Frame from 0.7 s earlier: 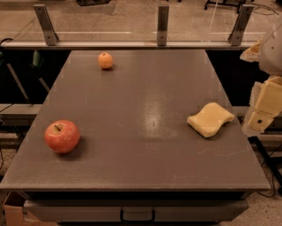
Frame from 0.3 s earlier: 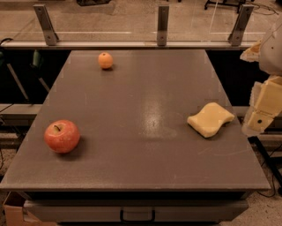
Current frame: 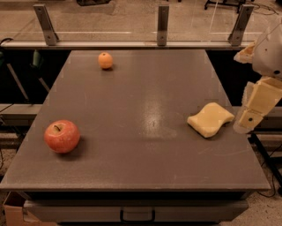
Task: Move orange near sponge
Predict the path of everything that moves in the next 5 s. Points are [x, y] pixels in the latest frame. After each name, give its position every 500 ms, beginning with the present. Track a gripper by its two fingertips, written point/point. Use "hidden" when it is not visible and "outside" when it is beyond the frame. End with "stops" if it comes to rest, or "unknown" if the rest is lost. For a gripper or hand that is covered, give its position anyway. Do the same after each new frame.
small orange: [105, 60] [105, 60] [105, 60] [105, 60] [105, 60] [105, 60] [105, 60] [105, 60] [104, 61] [106, 60] [115, 57]
robot gripper: [238, 129]/[235, 58] [197, 116]/[198, 55] [174, 107]/[178, 52] [160, 99]/[168, 48] [144, 88]/[160, 43] [124, 76]/[144, 40] [109, 70]/[132, 40] [98, 68]/[120, 43] [94, 65]/[108, 50] [97, 61]/[103, 54] [107, 58]/[113, 50]

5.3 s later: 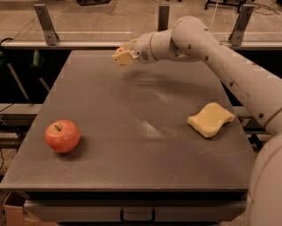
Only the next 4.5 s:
small orange: [122, 55] [135, 67] [147, 77] [160, 88] [174, 97] [185, 102] [189, 107] stops
robot gripper: [113, 57]/[119, 48] [125, 69]/[132, 59] [138, 80]/[145, 69] [150, 91]/[158, 78] [163, 100]/[171, 87] [174, 105]/[182, 92] [178, 109]/[187, 95] [177, 120]/[202, 84] [185, 121]/[219, 77] [224, 107]/[263, 66]

